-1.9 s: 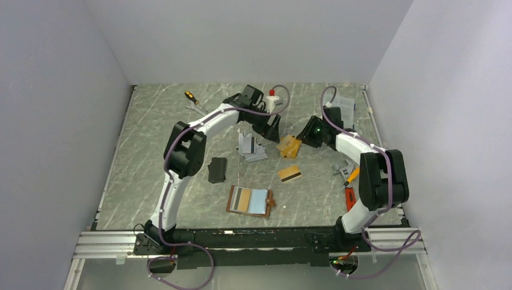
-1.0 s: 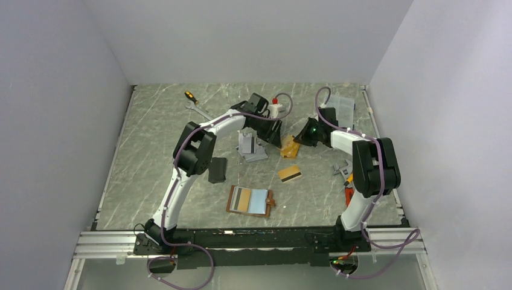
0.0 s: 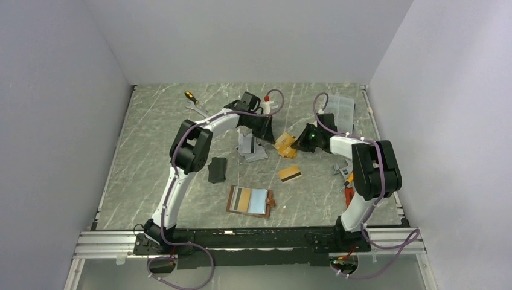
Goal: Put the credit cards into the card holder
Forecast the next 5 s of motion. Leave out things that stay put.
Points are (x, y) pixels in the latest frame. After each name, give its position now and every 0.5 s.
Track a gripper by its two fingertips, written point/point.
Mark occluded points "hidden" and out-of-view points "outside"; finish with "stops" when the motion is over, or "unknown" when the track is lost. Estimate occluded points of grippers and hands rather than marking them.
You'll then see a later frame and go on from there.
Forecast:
gold credit card: (284, 143) (281, 139) (281, 138) (282, 129) (281, 127) (275, 145) (268, 194) (273, 208) stops
robot's left gripper: (275, 143)/(275, 143) (272, 142)/(272, 142) (271, 141)/(271, 141) (272, 130)/(272, 130) (271, 132)/(271, 132) (262, 137)/(264, 137) (230, 176)/(232, 182) (234, 186)/(235, 193) stops
robot's right gripper: (292, 146)/(292, 146) (290, 145)/(293, 147) (282, 141)/(287, 146) (282, 135)/(286, 139) (282, 129)/(282, 130) (278, 145)/(278, 145) (270, 195)/(270, 195) (275, 208)/(276, 208) stops

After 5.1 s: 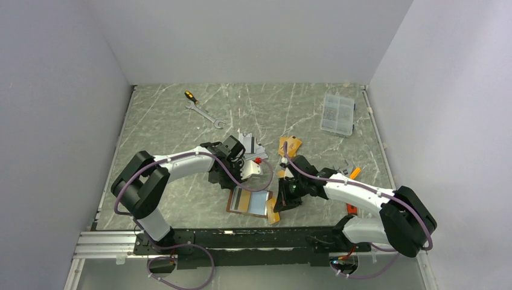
robot's left gripper: (233, 187)/(233, 189) (233, 187)/(233, 189) (233, 188)/(233, 188) (233, 188)/(233, 188) (233, 188)/(233, 188) (233, 188)/(233, 188) (233, 188)/(233, 188) (233, 188)/(233, 188) (248, 189)/(248, 189) (242, 184)/(242, 184) (242, 172)/(242, 172)

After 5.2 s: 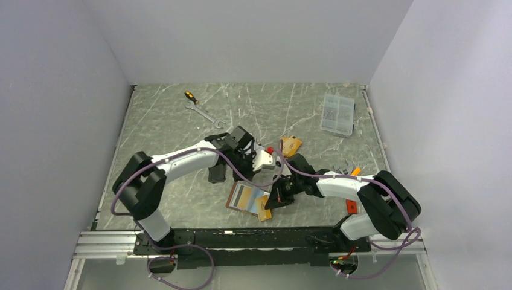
gold credit card: (264, 208) (265, 209) (266, 209) (266, 208) (265, 207) (269, 203) (269, 199) (258, 202) (249, 200) (250, 200) (253, 199)
robot's left gripper: (251, 181)/(251, 181) (259, 189)/(259, 189) (255, 195)/(255, 195) (253, 194)/(253, 194) (251, 194)/(251, 194) (249, 193)/(249, 193) (247, 194)/(247, 194) (245, 191)/(245, 191) (237, 185)/(237, 185) (236, 189)/(236, 189) (234, 199)/(234, 199)
robot's right gripper: (266, 207)/(266, 207) (266, 207)/(266, 207) (267, 208)/(267, 208) (269, 210)/(269, 210) (266, 204)/(266, 204) (269, 207)/(269, 207) (270, 199)/(271, 199) (260, 201)/(261, 201) (249, 197)/(250, 197) (250, 199)/(250, 199) (255, 197)/(255, 197)

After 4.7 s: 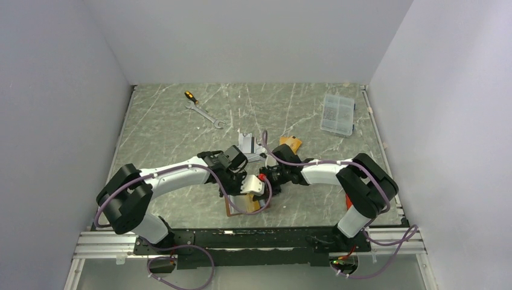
robot's left gripper: (235, 195)/(235, 195) (234, 197)/(234, 197) (234, 197)/(234, 197) (233, 197)/(233, 197) (229, 196)/(229, 196) stops
robot's right gripper: (254, 199)/(254, 199) (255, 195)/(256, 195) (259, 192)/(259, 192) (258, 193)/(258, 193) (257, 192)/(258, 192) (255, 199)/(256, 199) (258, 208)/(259, 208) stops

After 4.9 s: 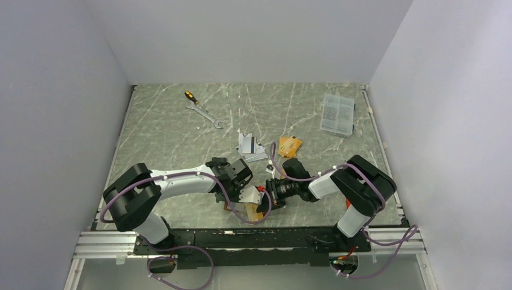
gold credit card: (254, 209) (253, 208) (252, 207) (249, 202) (249, 199) (248, 198) (248, 198) (248, 198) (250, 198) stops
brown leather card holder: (245, 199) (245, 199) (246, 199) (246, 199) (246, 199) (246, 199) (246, 199) (251, 199) (256, 199) stops
robot's left gripper: (225, 196)/(225, 196) (225, 196)/(225, 196) (225, 195)/(225, 195) (225, 196)/(225, 196) (226, 197)/(226, 197) (226, 198)/(226, 198) (226, 199)/(226, 199) (226, 200)/(226, 200) (226, 201)/(226, 201) (217, 188)/(217, 188) (203, 185)/(203, 185)
robot's right gripper: (257, 211)/(257, 211) (255, 206)/(255, 207) (253, 205)/(254, 205) (252, 199)/(252, 199) (253, 197)/(253, 197) (251, 197)/(251, 197) (248, 198)/(249, 198) (243, 196)/(248, 198) (248, 196)/(256, 198) (244, 199)/(259, 200) (237, 202)/(256, 200)

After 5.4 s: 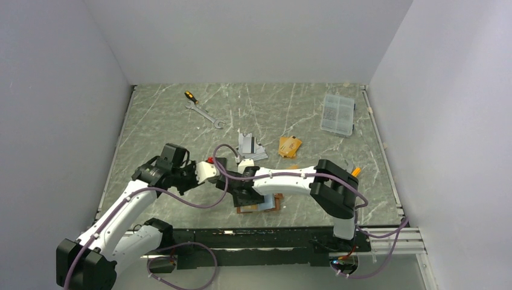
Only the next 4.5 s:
gold credit card: (250, 200) (254, 200) (254, 199) (254, 199) (251, 195) (235, 196) (221, 197) (219, 187) (224, 187) hidden
brown leather card holder: (258, 199) (262, 199) (263, 199) (263, 199) (259, 195) (243, 194) (228, 194) (226, 183) (231, 184) (243, 193)
robot's left gripper: (197, 184)/(197, 184) (197, 185)/(197, 185) (205, 186)/(205, 186) (219, 191)/(219, 191) (221, 191)/(221, 191) (217, 171)/(217, 171) (212, 165)/(212, 165) (218, 183)/(218, 183) (222, 190)/(222, 190) (233, 195)/(233, 195)
robot's right gripper: (243, 203)/(257, 200) (245, 202)/(263, 198) (254, 187)/(275, 187) (267, 203)/(283, 207) (270, 202)/(272, 203) (251, 192)/(252, 192) (244, 198)/(244, 198) (243, 183)/(244, 182) (242, 184)/(242, 184) (249, 202)/(249, 202)

